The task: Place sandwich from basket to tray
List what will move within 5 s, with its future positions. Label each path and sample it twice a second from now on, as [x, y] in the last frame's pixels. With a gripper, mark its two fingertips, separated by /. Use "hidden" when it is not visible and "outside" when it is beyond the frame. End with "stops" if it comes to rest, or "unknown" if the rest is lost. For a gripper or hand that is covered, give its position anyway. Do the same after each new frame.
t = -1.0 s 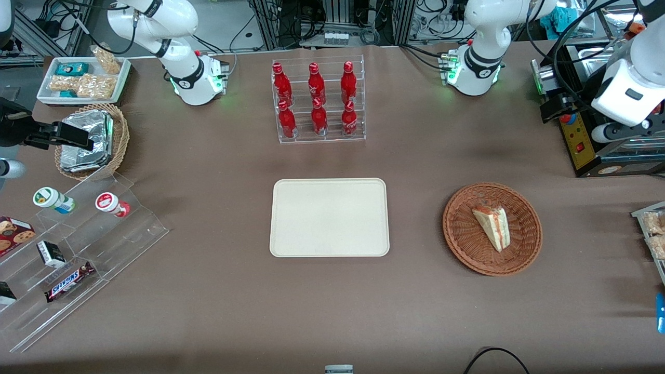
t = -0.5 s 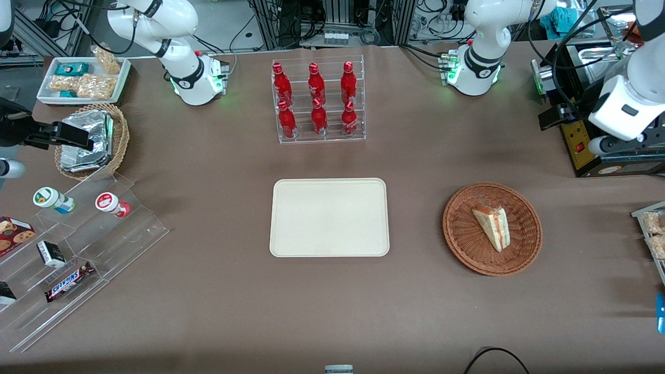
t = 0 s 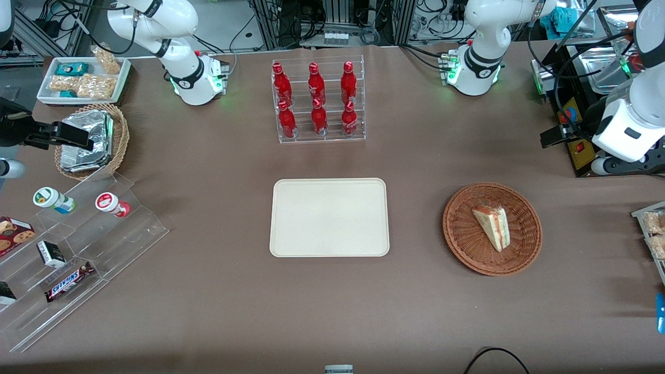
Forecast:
wrapped triangular sandwich: [494, 225] [494, 225] [494, 225] [494, 225] [494, 225] [494, 225] [494, 225] [490, 226] [472, 228] [429, 226] [354, 213]
gripper: [545, 144]/[585, 135] [551, 170]/[586, 159] [523, 205]/[550, 193] [504, 222]/[527, 210] [489, 232]/[511, 218] [487, 232]/[508, 219] [485, 232]/[506, 218] [482, 231]/[502, 216] [485, 228]/[492, 223] [423, 220]/[428, 219] [350, 201]/[356, 200]

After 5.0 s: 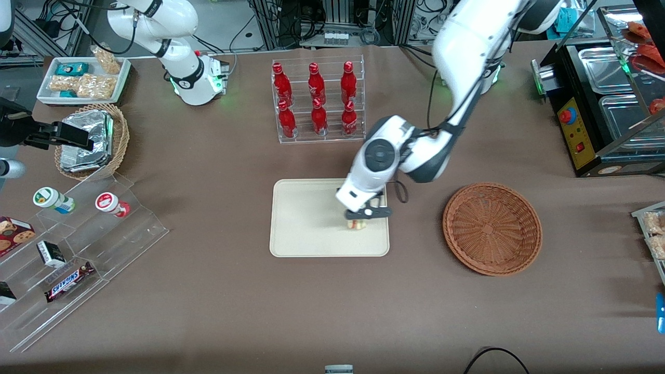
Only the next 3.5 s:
wrapped triangular sandwich: [355, 213] [334, 214] stops
gripper: [353, 201]/[358, 200] [331, 204]/[340, 204] [336, 221]/[363, 216] [442, 229]/[475, 218] [519, 191]/[556, 182] [551, 150]/[592, 143] [562, 140]/[604, 133] [555, 139]/[598, 133]

